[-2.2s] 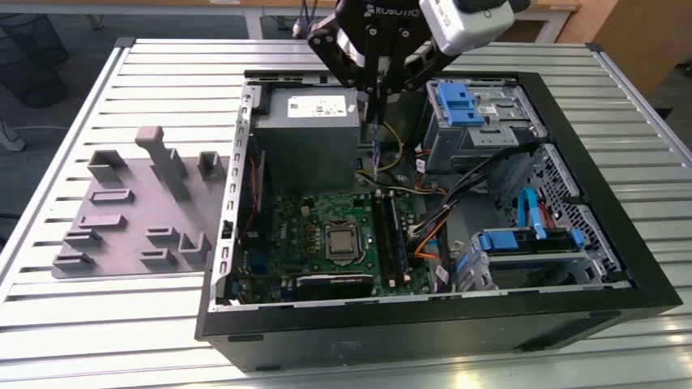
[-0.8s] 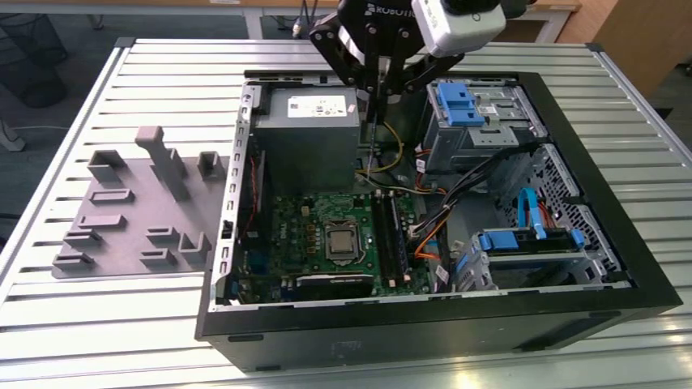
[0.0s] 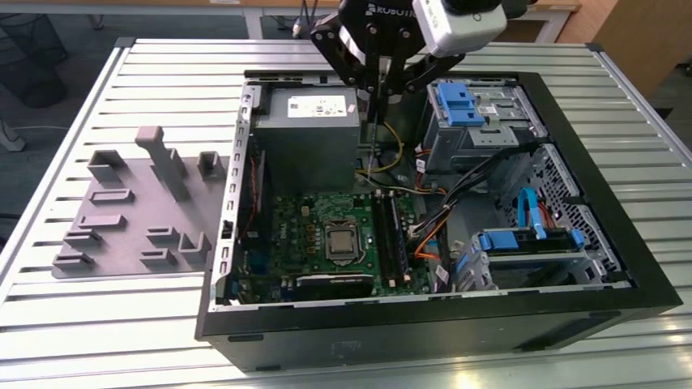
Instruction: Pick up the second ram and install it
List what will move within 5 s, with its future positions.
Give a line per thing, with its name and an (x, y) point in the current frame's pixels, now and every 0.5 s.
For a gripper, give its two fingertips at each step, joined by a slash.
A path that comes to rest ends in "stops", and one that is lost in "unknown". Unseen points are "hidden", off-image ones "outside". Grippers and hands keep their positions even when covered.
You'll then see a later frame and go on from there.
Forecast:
blue RAM stick: (374, 140) (376, 141) (377, 142) (379, 143) (380, 145) (382, 150) (384, 157) stops
gripper: (378, 129)/(374, 128) (385, 129)/(381, 128) (385, 130)/(382, 129) (385, 130)/(382, 130) (385, 131)/(382, 130) (385, 136)/(381, 135) (384, 140)/(380, 140) stops

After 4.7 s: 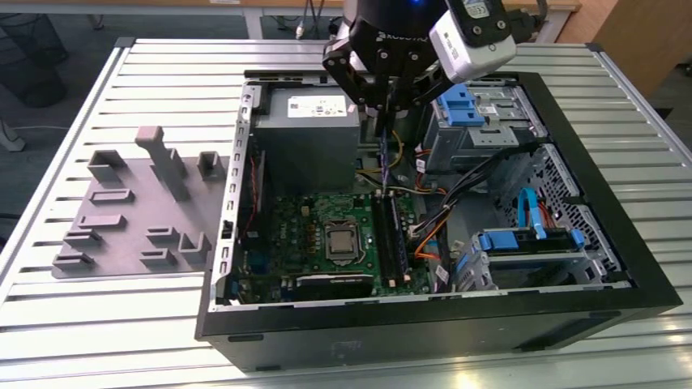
blue RAM stick: (385, 158) (386, 163) (388, 167) (389, 172) (390, 178) (390, 183) (389, 186) stops
gripper: (384, 141)/(380, 141) (383, 143)/(380, 143) (385, 148)/(381, 148) (386, 153)/(383, 153) (385, 159)/(382, 159) (384, 163)/(381, 163) (384, 165)/(381, 165) stops

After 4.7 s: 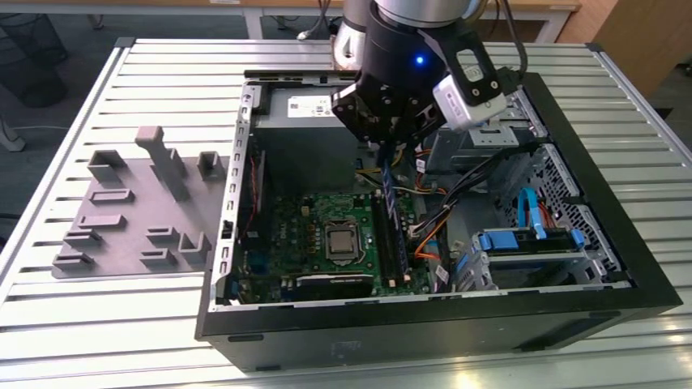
blue RAM stick: (388, 190) (388, 192) (387, 194) (387, 196) (387, 197) (387, 198) (387, 200) (388, 202) (388, 205) stops
gripper: (383, 169)/(380, 169) (383, 170)/(380, 170) (383, 172)/(380, 172) (382, 175)/(379, 175) (382, 176)/(379, 176) (382, 178)/(379, 178) (381, 180)/(378, 180) (384, 183)/(381, 183) (384, 187)/(381, 187) (384, 191)/(381, 191) (383, 195)/(380, 195)

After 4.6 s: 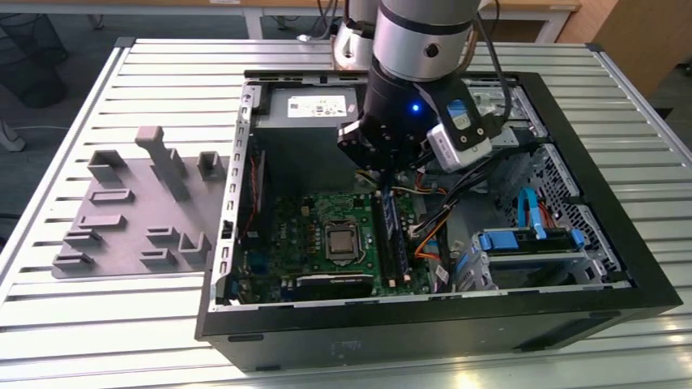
blue RAM stick: (388, 209) (388, 211) (387, 214) (386, 216) (386, 218) (386, 221) stops
gripper: (383, 192)/(380, 192) (383, 196)/(380, 196) (382, 200)/(379, 200) (382, 204)/(379, 204) (382, 207)/(379, 207) (382, 211)/(380, 211) (383, 214)/(381, 214) (383, 215)/(381, 215) stops

